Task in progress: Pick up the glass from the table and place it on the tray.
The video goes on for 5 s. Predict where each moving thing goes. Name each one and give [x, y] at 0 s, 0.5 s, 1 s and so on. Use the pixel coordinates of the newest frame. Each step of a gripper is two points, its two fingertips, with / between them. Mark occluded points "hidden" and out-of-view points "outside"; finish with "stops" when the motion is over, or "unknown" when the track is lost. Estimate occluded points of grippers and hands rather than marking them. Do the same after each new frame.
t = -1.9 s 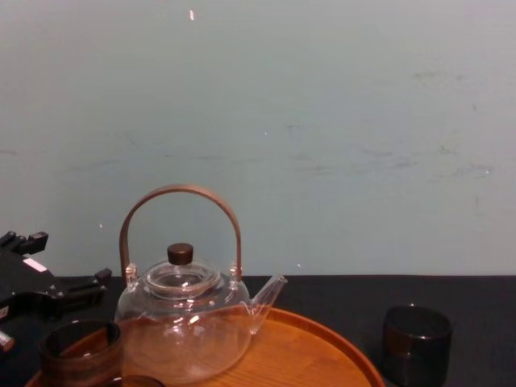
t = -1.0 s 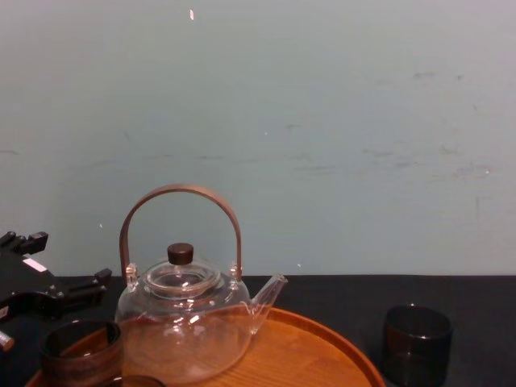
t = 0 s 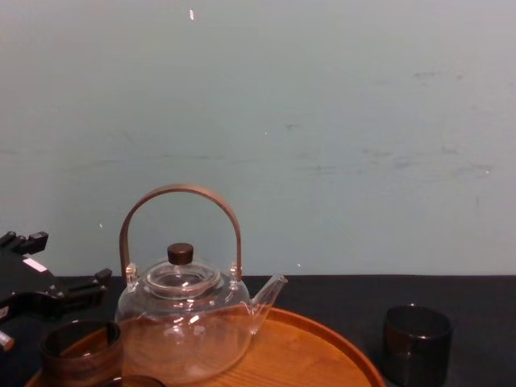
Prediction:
dark tinted glass: hidden hidden [508, 374] [489, 355] [427, 343] [345, 344] [316, 354] [300, 366] [285, 378] [277, 384] [277, 384]
right gripper: outside outside outside [453, 334]/[479, 285] [401, 338]/[427, 285] [313, 345]/[341, 285] [286, 357]/[311, 305] [274, 371]/[296, 331] [262, 384]/[280, 357] [258, 385]/[278, 359] [269, 385]/[290, 356]

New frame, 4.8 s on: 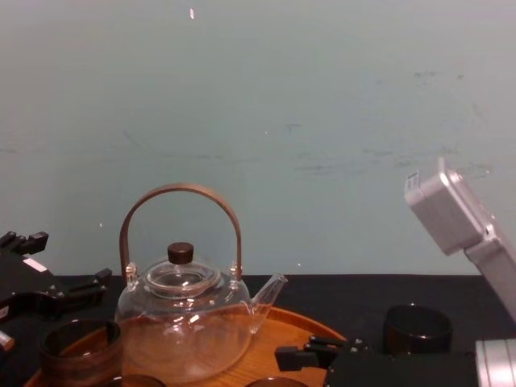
right gripper: [259, 385]/[279, 359] [284, 385]/[306, 351] [365, 371]/[384, 322] [446, 356]/[462, 294] [465, 333]/[496, 290] [469, 325]/[510, 293] [449, 337]/[492, 306] [424, 342]/[469, 312] [399, 345]/[444, 317] [394, 344]/[438, 317] [389, 343]/[432, 316]

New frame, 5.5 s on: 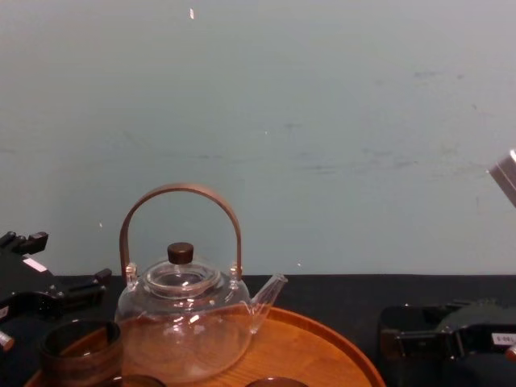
dark tinted glass: [412, 345] [409, 323] [393, 264] [351, 257] [323, 294] [309, 327] [310, 342] [316, 354] stops
right gripper: [385, 342]/[426, 316] [387, 314]/[425, 290] [373, 256]/[411, 230] [329, 250]/[367, 219] [302, 290]/[337, 252] [288, 325]/[320, 284] [289, 343]/[321, 303] [294, 357]/[327, 318] [295, 362]/[328, 321] [298, 363]/[334, 320] [318, 364]/[353, 320]

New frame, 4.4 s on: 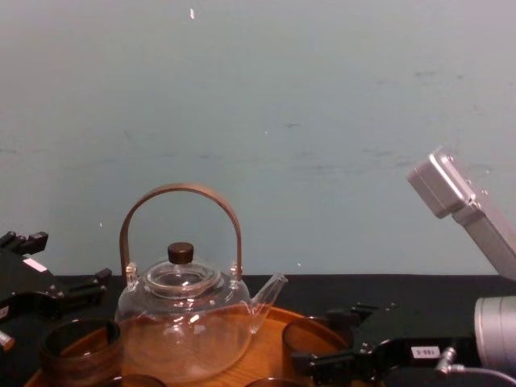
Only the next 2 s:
right gripper: [293, 363]/[330, 320] [314, 364]/[349, 320] [343, 361]/[376, 317] [403, 326]/[434, 285] [453, 272]/[499, 241]

